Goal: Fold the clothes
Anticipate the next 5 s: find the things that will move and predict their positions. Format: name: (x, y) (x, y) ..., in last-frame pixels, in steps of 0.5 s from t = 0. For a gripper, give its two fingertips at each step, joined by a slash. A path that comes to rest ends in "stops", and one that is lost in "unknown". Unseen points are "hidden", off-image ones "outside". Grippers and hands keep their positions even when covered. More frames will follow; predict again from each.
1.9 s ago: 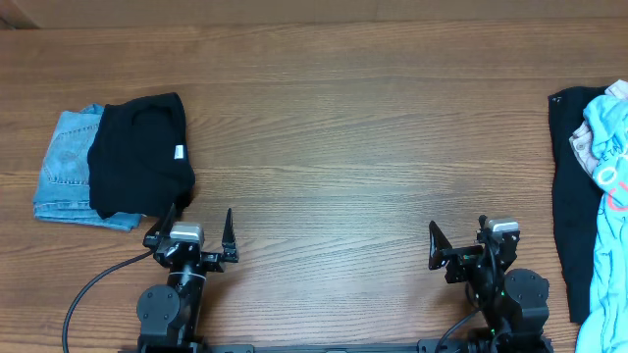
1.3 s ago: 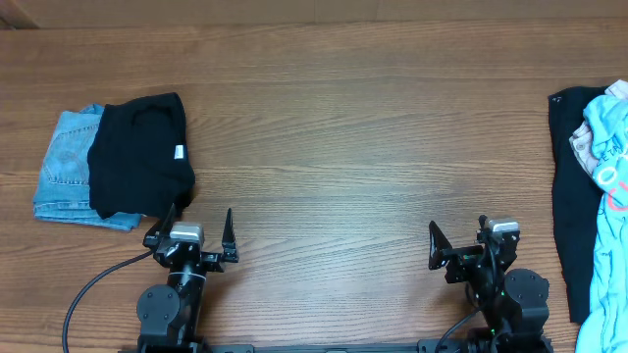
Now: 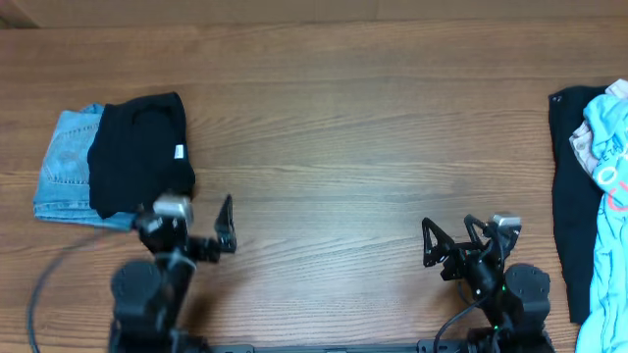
light blue t-shirt: (610, 221) (610, 221) (610, 221) (610, 220) (608, 191) (491, 191) (444, 208) (444, 208) (449, 170) (463, 106) (463, 106)
robot's left gripper: (173, 190)/(228, 195) (200, 68)/(254, 77) (213, 82)/(263, 95) (218, 87)/(268, 101) (212, 83)/(251, 94) (169, 54)/(223, 66) (198, 69)/(244, 82) (254, 90)/(294, 105) (254, 90)/(294, 104) (252, 86)/(297, 103) (278, 95)/(318, 112)
robot's right gripper: (424, 221)/(465, 219) (419, 138)/(462, 146) (573, 76)/(605, 111) (608, 112)/(626, 140) (626, 77)/(626, 78) (394, 76)/(395, 76) (410, 83)/(443, 89) (444, 126)/(472, 139) (453, 85)/(453, 85) outside/(504, 14) (461, 122)/(490, 136)

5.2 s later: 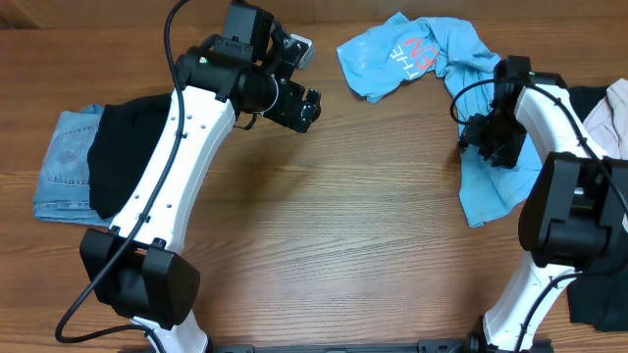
light blue t-shirt: (463, 106) (460, 107) (458, 119) (462, 143) (458, 156) (430, 157) (366, 153) (302, 148) (276, 150) stops
robot's left gripper: (278, 96)/(318, 113) (278, 99)/(316, 114) (279, 84)/(322, 103) (309, 93)/(347, 114) (337, 87)/(369, 108) (347, 99)/(365, 110) (333, 88)/(333, 88) (219, 23)/(219, 23) (192, 27)/(192, 27) stops
robot's right gripper: (465, 151)/(493, 164) (484, 161)/(484, 161) (523, 76)/(523, 76) (568, 80)/(568, 80) (534, 83)/(534, 83) (525, 95)/(525, 95) (557, 108)/(558, 108) (619, 126)/(623, 129) (520, 128)/(536, 136) (394, 132)/(416, 137) (382, 137)/(400, 141)

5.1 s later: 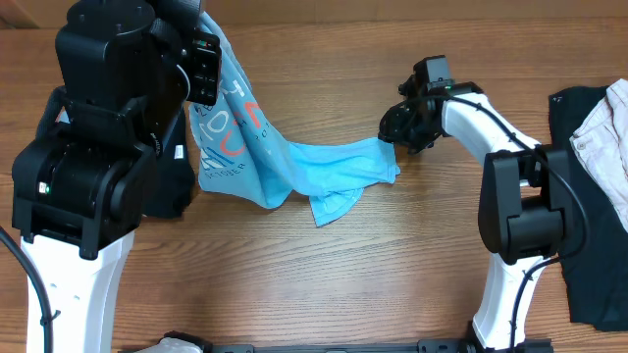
light blue t-shirt: (273, 151) (306, 129) (337, 135) (366, 149) (372, 144) (368, 139) (368, 139) (368, 139) (371, 137) (375, 134) (376, 131)
robot's left gripper: (192, 23)/(192, 23) (191, 14)/(191, 14) (166, 20)/(166, 20) (185, 6)/(185, 6) (211, 6)/(262, 30) (194, 59)/(247, 85) (175, 126)/(221, 135) (221, 202)/(260, 208) (248, 217)/(249, 216) (239, 151)/(239, 151) (239, 150)/(239, 150)
robot's right gripper: (379, 137)/(395, 141) (413, 130)/(413, 130) (614, 101)/(614, 101) (608, 63)/(609, 63) (533, 79)/(568, 101) (515, 142)/(545, 163) (521, 153)/(560, 180) (471, 204)/(498, 230) (471, 199)/(499, 225) (462, 229)/(477, 248) (447, 228)/(455, 243)

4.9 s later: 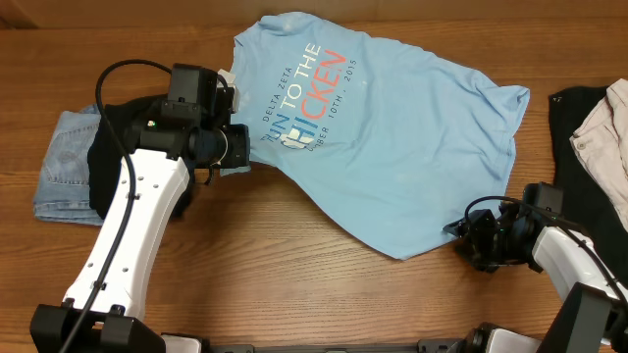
light blue t-shirt: (377, 132) (375, 129) (373, 126) (373, 126) (373, 126) (369, 129) (359, 140) (348, 150) (365, 132) (379, 88) (342, 89)
robot's left gripper: (239, 150)/(239, 150) (239, 151)/(239, 151) (239, 149)/(239, 149) (239, 146)/(239, 146) (239, 145)/(239, 145) (236, 147)/(236, 147) (226, 153)/(226, 153) (162, 96)/(162, 96) outside outside (94, 4)/(94, 4)
robot's right gripper: (446, 230)/(457, 249) (456, 249)/(456, 250) (476, 176)/(490, 192) (463, 215)/(474, 227) (465, 222)/(465, 223) (534, 202)/(534, 202) (546, 205)/(546, 205) outside outside outside outside

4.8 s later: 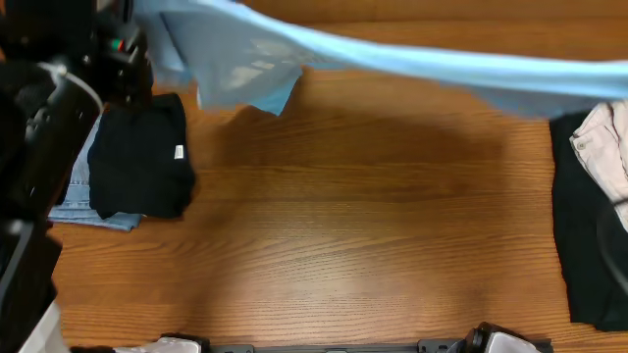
light blue t-shirt: (353, 59) (319, 149) (340, 163) (353, 172) (353, 172) (353, 172) (353, 172) (354, 171) (354, 171) (355, 170) (360, 166)
robot's left gripper: outside outside outside outside outside/(201, 2) (159, 95)/(222, 108) (241, 248)/(277, 245) (232, 296)/(269, 289) (222, 296)/(251, 286) (237, 297)/(237, 297) (233, 202)/(233, 202)
robot's right gripper: outside outside (588, 26)/(600, 35) (565, 73)/(601, 101) (619, 64)/outside (558, 132)/(603, 175) (479, 211)/(511, 249) (479, 207)/(510, 246) (479, 207)/(511, 245) (480, 205)/(511, 243) (496, 228)/(520, 272)

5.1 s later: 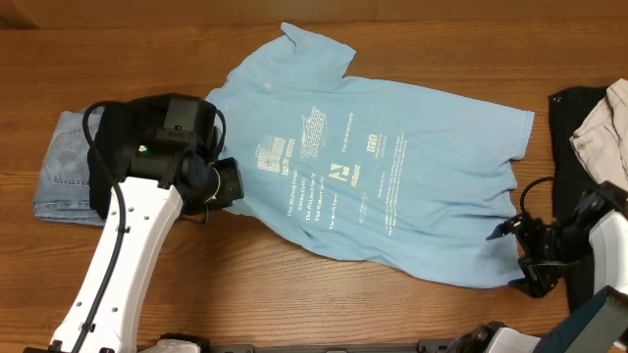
light blue t-shirt: (361, 165) (377, 155) (377, 155) (377, 154) (371, 149) (367, 137) (363, 141) stops
robot's left gripper: (229, 196)/(229, 196) (182, 149)/(182, 149) (179, 145)/(179, 145) (179, 144)/(179, 144) (174, 135)/(174, 135) (187, 129)/(188, 129) (218, 123)/(222, 124) (205, 121)/(242, 126) (258, 145)/(280, 154) (260, 150)/(272, 155) (260, 154)/(269, 158)
robot's right gripper: (489, 239)/(511, 281) (476, 257)/(488, 287) (464, 276)/(472, 298) (465, 284)/(466, 285) (504, 242)/(504, 242) (526, 208)/(526, 208) (532, 193)/(532, 193) (518, 191)/(532, 220) (505, 208)/(521, 238) stops

